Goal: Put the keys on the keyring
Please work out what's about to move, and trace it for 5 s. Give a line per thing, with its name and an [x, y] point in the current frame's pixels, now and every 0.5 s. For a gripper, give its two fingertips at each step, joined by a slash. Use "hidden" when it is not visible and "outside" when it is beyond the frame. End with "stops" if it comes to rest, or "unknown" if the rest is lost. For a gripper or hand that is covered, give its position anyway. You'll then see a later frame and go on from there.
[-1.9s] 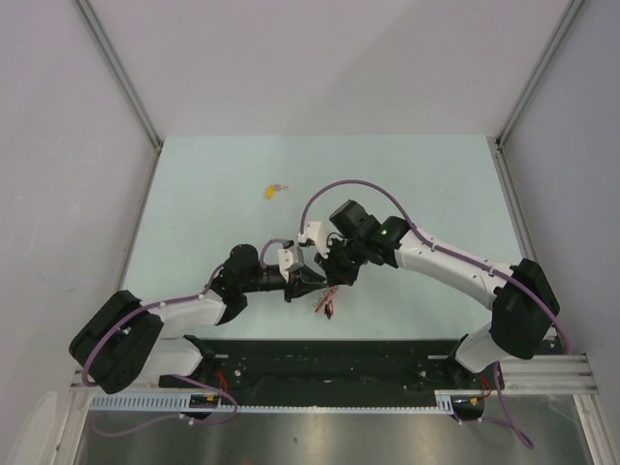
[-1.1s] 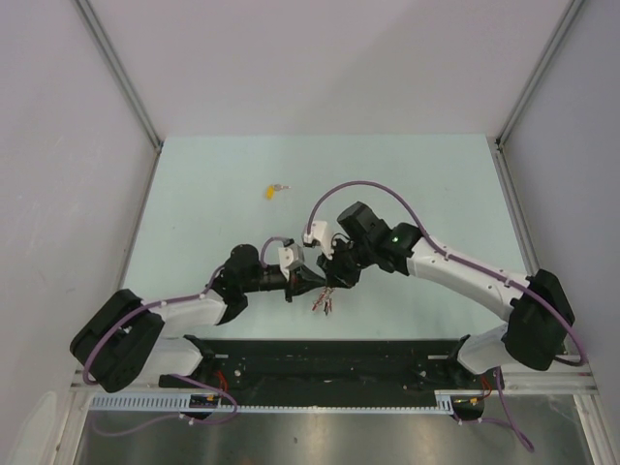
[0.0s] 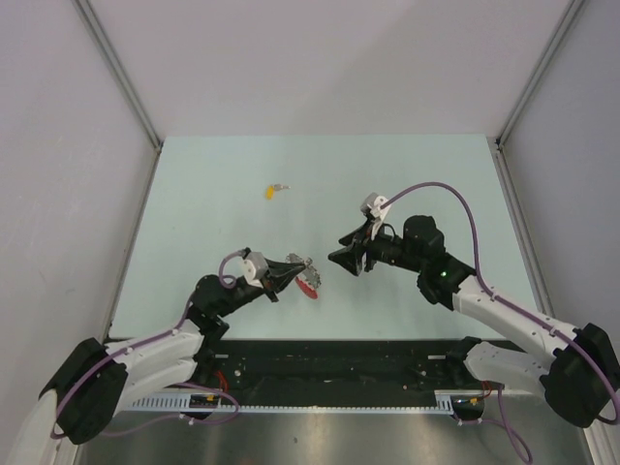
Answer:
red-handled metal keyring holder: [305, 275] [312, 278] [315, 277] [318, 280] [320, 277] [322, 274] [323, 271] [324, 268] [327, 268] [323, 270] [320, 277]
key with red tag: [316, 281] [319, 287] [325, 288] [328, 288] [327, 289] [326, 290] [326, 291] [326, 293] [315, 287] [330, 289] [320, 288]
key with black tag: [317, 282] [319, 288] [326, 290] [329, 289] [328, 289] [327, 290] [327, 293] [327, 296] [308, 286] [323, 300] [309, 295]
robot's left gripper: [305, 264]/[305, 264] [311, 269]/[311, 269] [317, 271]/[317, 271] [319, 272]/[319, 272] [320, 272]/[320, 272] [320, 268]/[320, 268] stops
robot's right gripper: [329, 254]/[339, 241] [327, 255]/[335, 241] [322, 264]/[327, 254] [323, 259]/[328, 249] [324, 269]/[328, 259] [327, 274]/[331, 262] [320, 272]/[324, 259] [319, 282]/[321, 271] [334, 293]/[336, 283] [331, 258]/[334, 250] [326, 262]/[330, 254]

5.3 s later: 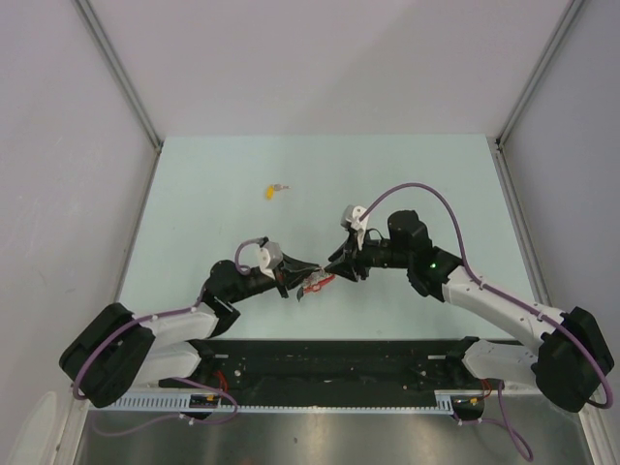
red-handled metal keyring holder: [319, 281] [319, 278] [312, 279] [312, 279] [312, 279] [305, 272] [310, 271] stops
key with red tag: [314, 288] [319, 289] [314, 290] [313, 290] [313, 291] [322, 302] stops
key with black tag: [301, 293] [305, 295] [298, 295] [302, 295] [306, 294] [312, 297] [319, 297] stops
robot's left gripper: [319, 266]/[319, 266] [318, 265]/[318, 265] [319, 264]/[319, 264] [306, 257]/[310, 265] [263, 247]/[289, 257] [260, 258]/[287, 263] [275, 274]/[300, 280] [297, 283]/[310, 287] stops
robot's right gripper: [326, 268]/[328, 259] [325, 270]/[327, 262] [321, 272]/[323, 265] [327, 263]/[327, 263] [313, 267]/[313, 267] [306, 288]/[310, 282] [328, 265]/[344, 252] [338, 264]/[362, 251] stops

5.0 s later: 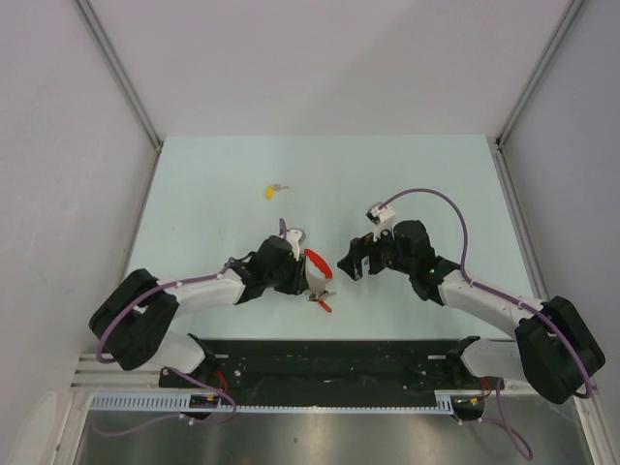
key with red tag: [324, 304] [324, 304] [324, 304] [324, 304] [323, 303] [322, 303] [321, 302] [320, 302] [320, 302] [315, 302] [309, 302]
robot's right gripper: [339, 263]/[362, 249] [339, 264]/[361, 250] [339, 264]/[361, 250] [339, 264]/[361, 251] [339, 265]/[360, 251] [339, 265]/[360, 251] [338, 266]/[359, 252] [337, 268]/[358, 254] [337, 268]/[358, 254] [337, 268]/[358, 254] [329, 276]/[345, 256]

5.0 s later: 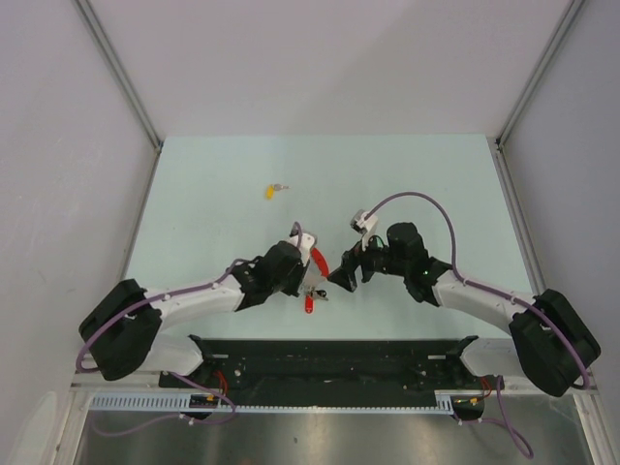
red-handled metal keyring holder: [314, 269] [320, 274] [321, 277] [321, 277] [320, 277] [318, 276] [316, 275] [316, 276] [314, 285] [318, 285] [321, 281]
key with red tag: [309, 302] [312, 301] [318, 298] [320, 300] [321, 300] [319, 301] [317, 301] [317, 293] [309, 292] [312, 292] [318, 290]
key with black tag: [321, 294] [324, 297] [326, 299] [328, 300] [327, 300] [322, 301] [318, 301] [320, 295] [308, 293] [313, 294] [320, 291]
robot's left gripper: [301, 279]/[301, 279] [310, 282]/[310, 282] [315, 286]/[315, 286] [315, 289]/[315, 289] [314, 290]/[314, 290] [313, 289]/[313, 290] [301, 271]/[310, 281] [298, 271]/[303, 278] [305, 267]/[308, 274] [309, 263]/[315, 273] [317, 276]/[321, 284]
robot's right gripper: [328, 276]/[344, 256] [321, 287]/[326, 273] [320, 290]/[322, 283] [316, 286]/[317, 282] [314, 289]/[314, 288] [314, 289]/[314, 289] [314, 281]/[314, 281] [316, 273]/[316, 273] stops

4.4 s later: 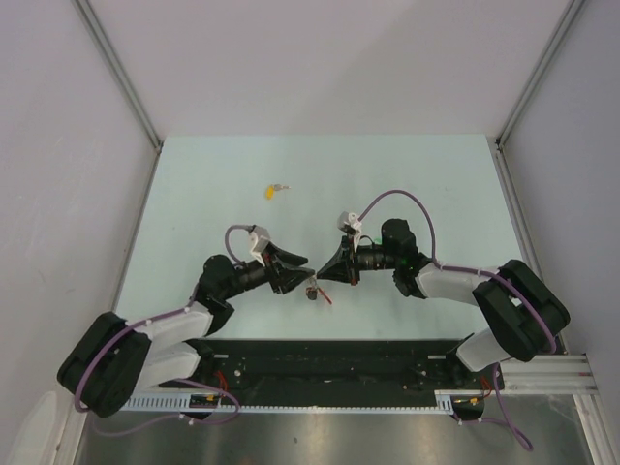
red-handled metal keyring holder: [318, 286] [320, 282] [323, 278] [325, 274] [327, 275] [327, 276] [327, 276] [327, 276] [329, 276] [335, 277] [341, 279]
key with red tag: [311, 293] [317, 290] [323, 288] [326, 288] [326, 288] [325, 286] [323, 285] [324, 287] [327, 286] [332, 294] [337, 304]
key with black tag: [312, 294] [319, 291] [326, 288] [328, 288] [330, 288] [328, 286] [327, 286] [327, 288] [330, 285] [337, 293] [344, 301]
robot's left gripper: [308, 259]/[314, 270] [316, 274]/[320, 282] [318, 283]/[325, 293] [332, 287]/[339, 298] [304, 257]/[311, 263] [313, 263]/[316, 266] [308, 265]/[311, 268] [312, 268]/[317, 273] [314, 270]/[320, 277] [322, 270]/[328, 278] [326, 270]/[334, 279]
robot's right gripper: [317, 273]/[317, 273] [318, 272]/[318, 272] [320, 269]/[320, 269] stops

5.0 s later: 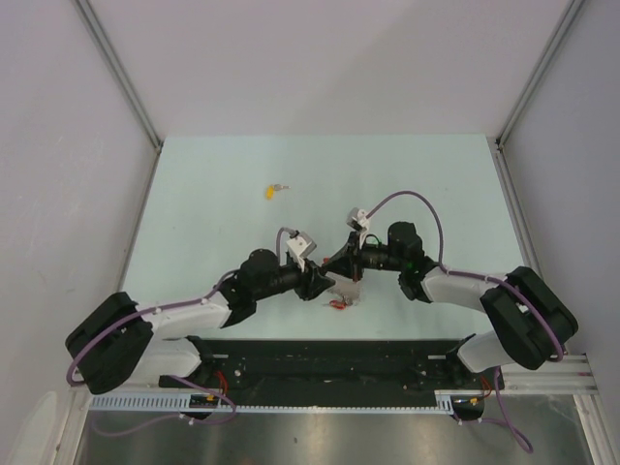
red-handled metal keyring holder: [341, 279] [340, 279] [339, 278] [338, 278] [339, 278] [340, 277] [339, 277] [331, 271] [325, 268] [321, 260] [325, 264]
key with red tag: [337, 304] [340, 306] [342, 308] [344, 310] [344, 310] [344, 311] [344, 311] [340, 304] [336, 295] [312, 294] [316, 302]
key with black tag: [344, 301] [345, 301] [346, 301] [347, 301] [347, 301] [347, 301] [347, 301] [343, 298] [332, 291] [313, 293] [317, 300]
robot's left gripper: [327, 271]/[335, 280] [309, 259]/[322, 269] [292, 267]/[309, 275] [311, 283]/[320, 286] [321, 285]/[328, 287] [321, 286]/[328, 289] [325, 287]/[325, 287] [320, 268]/[320, 268] [321, 258]/[321, 258] [320, 257]/[320, 257] [323, 263]/[323, 263]
robot's right gripper: [322, 265]/[322, 265] [330, 267]/[330, 266] [341, 283]/[355, 272] [344, 275]/[367, 263] [347, 275]/[369, 263] [346, 276]/[368, 263] [348, 280]/[369, 267] [341, 268]/[359, 252] [341, 260]/[355, 242] [341, 252]/[349, 238] [332, 261]/[335, 251]

